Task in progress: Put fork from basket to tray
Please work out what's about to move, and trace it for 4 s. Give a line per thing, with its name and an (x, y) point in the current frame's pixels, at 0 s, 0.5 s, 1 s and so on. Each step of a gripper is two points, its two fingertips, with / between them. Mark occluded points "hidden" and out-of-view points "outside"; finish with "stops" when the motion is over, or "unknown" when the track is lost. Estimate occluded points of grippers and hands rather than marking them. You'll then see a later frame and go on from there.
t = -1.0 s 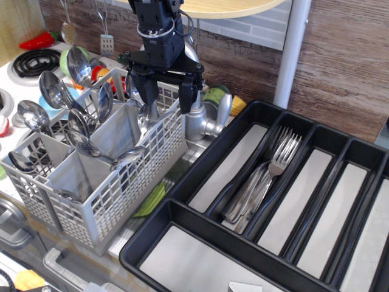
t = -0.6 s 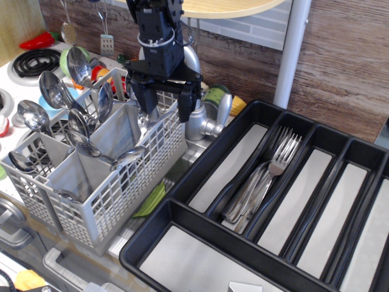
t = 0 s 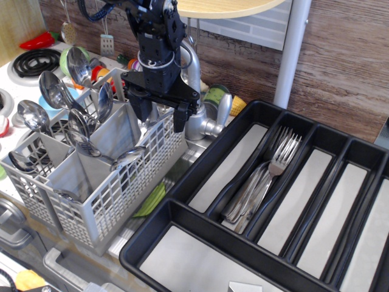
silver fork: (135, 152) (135, 152) (135, 152) (135, 149) (134, 123) (152, 86) (215, 80) (236, 110) (230, 149)
black robot gripper: (143, 121)/(178, 131) (147, 126)/(171, 135) (148, 125)/(163, 131) (147, 119)/(156, 123) (142, 87)/(147, 91) (165, 43)/(171, 47) (215, 32)/(222, 35) (235, 63)/(243, 65) (229, 109)/(236, 111)

